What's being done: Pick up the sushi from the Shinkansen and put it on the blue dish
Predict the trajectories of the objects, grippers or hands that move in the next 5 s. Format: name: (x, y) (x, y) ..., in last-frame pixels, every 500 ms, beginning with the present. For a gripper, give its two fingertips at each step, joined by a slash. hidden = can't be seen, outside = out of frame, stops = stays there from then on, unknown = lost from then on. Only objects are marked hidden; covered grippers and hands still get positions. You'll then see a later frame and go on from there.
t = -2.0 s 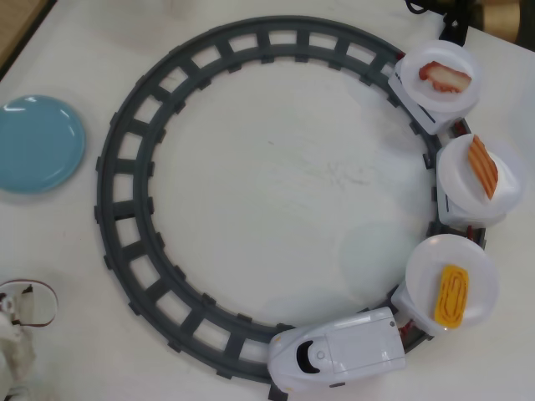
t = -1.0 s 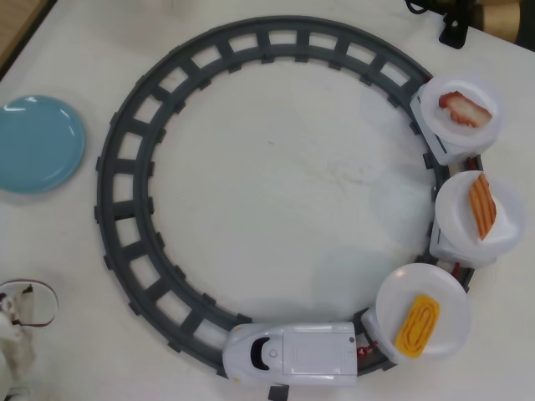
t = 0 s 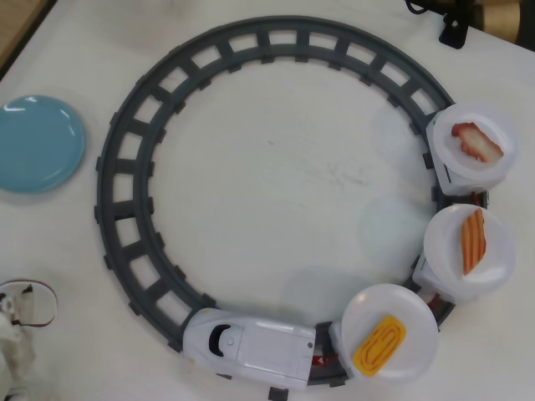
yellow egg sushi: (379, 345) (356, 350) (334, 355) (311, 358) (287, 356) (264, 354) (241, 349) (220, 342) (200, 333) (182, 321) (169, 316)
orange striped salmon sushi: (473, 241) (463, 258) (453, 274) (443, 289) (428, 304) (412, 317) (394, 327) (375, 336) (355, 343) (334, 346) (314, 348)
red and white octopus sushi: (477, 143) (479, 161) (480, 179) (481, 197) (477, 215) (473, 233) (465, 251) (456, 267) (445, 283) (432, 298) (418, 310)
white toy Shinkansen engine: (250, 348) (232, 339) (214, 331) (196, 322) (179, 309) (163, 295) (151, 279) (139, 263) (130, 247) (124, 229) (120, 212)
train car with white plate: (388, 333) (368, 339) (348, 345) (327, 350) (305, 351) (282, 351) (261, 348) (241, 343) (222, 336) (204, 327) (188, 317)
train car with white plate: (468, 251) (458, 267) (447, 283) (436, 299) (420, 312) (404, 324) (387, 334) (367, 342) (348, 348) (327, 351) (307, 352)
train car with white plate: (474, 147) (477, 164) (479, 182) (481, 199) (477, 218) (474, 236) (467, 253) (458, 270) (448, 286) (435, 300) (422, 312)
white robot gripper: (31, 292)/(29, 285) (23, 298)/(21, 284) (15, 304)/(13, 283) (15, 309)/(13, 281) (47, 309)/(43, 273) (85, 314)/(79, 272) (136, 339)/(133, 295) (165, 358)/(166, 312) (183, 361)/(186, 316) (184, 347)/(189, 306) (172, 331)/(177, 305)

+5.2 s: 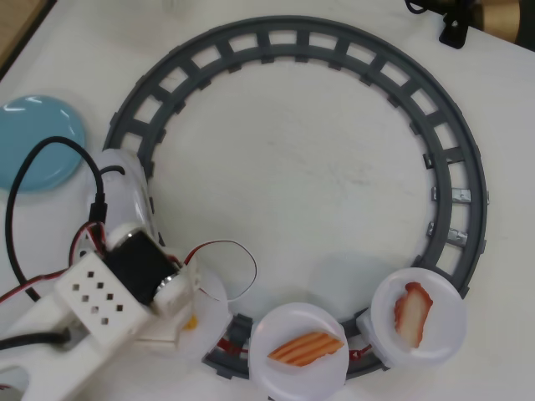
yellow egg sushi: (165, 314) (150, 304) (135, 291) (119, 278) (99, 239) (68, 195) (51, 180) (36, 172) (21, 164) (32, 162) (32, 162)
orange striped salmon sushi: (306, 349) (283, 348) (261, 343) (240, 338) (219, 330) (199, 319) (183, 305) (168, 291) (152, 277) (139, 260) (130, 242)
red and white octopus sushi: (413, 314) (395, 325) (375, 333) (354, 340) (334, 345) (311, 346) (290, 343) (269, 341) (247, 338) (225, 329) (206, 319)
white toy Shinkansen engine: (118, 206) (116, 187) (117, 170) (118, 152) (123, 136) (130, 121) (138, 108) (147, 95) (156, 82) (170, 70) (184, 60)
train car with white plate: (181, 312) (166, 299) (153, 283) (141, 267) (129, 248) (121, 229) (117, 210) (115, 191) (112, 172) (114, 153) (117, 135)
train car with white plate: (299, 353) (276, 351) (255, 346) (233, 340) (213, 331) (194, 320) (178, 307) (162, 293) (147, 279) (135, 261) (127, 244)
train car with white plate: (416, 317) (399, 327) (380, 336) (361, 344) (339, 349) (317, 351) (295, 351) (273, 349) (252, 348) (230, 338) (211, 330)
white robot gripper: (166, 324)/(171, 305) (152, 314)/(157, 295) (137, 301)/(142, 282) (121, 288)/(126, 269) (102, 249)/(105, 231) (72, 204)/(73, 186) (55, 188)/(54, 170) (41, 179)/(38, 162) (27, 170)/(22, 154) (33, 170)/(23, 142) (32, 170)/(22, 141)

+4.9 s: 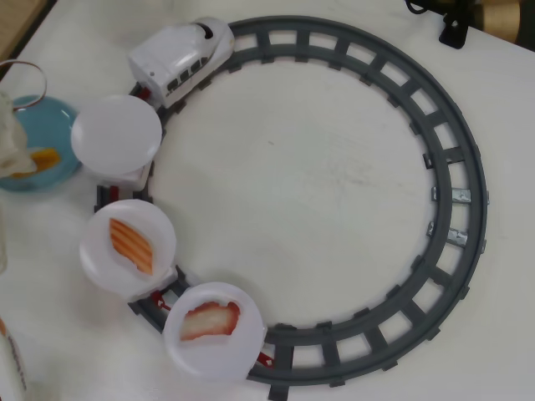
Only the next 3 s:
orange striped salmon sushi: (131, 246) (124, 227) (118, 209) (115, 189) (113, 170) (115, 151) (118, 132)
red and white octopus sushi: (210, 321) (191, 310) (175, 297) (160, 282) (146, 266) (135, 250) (127, 230)
white toy Shinkansen engine: (181, 62) (196, 53) (211, 44) (227, 36) (245, 29) (262, 25) (281, 23)
train car with white plate: (116, 138) (122, 122) (130, 107) (140, 90) (151, 76) (164, 63) (177, 52)
train car with white plate: (129, 247) (121, 230) (116, 212) (113, 192) (112, 173) (113, 155) (118, 136)
train car with white plate: (215, 332) (196, 322) (180, 310) (164, 296) (148, 280) (137, 263) (128, 244)
white robot gripper: (33, 170)/(23, 142) (27, 170)/(15, 139) (13, 209)/(10, 179) (8, 259)/(5, 238) (37, 292)/(28, 272) (48, 297)/(46, 289) (44, 294)/(42, 287)

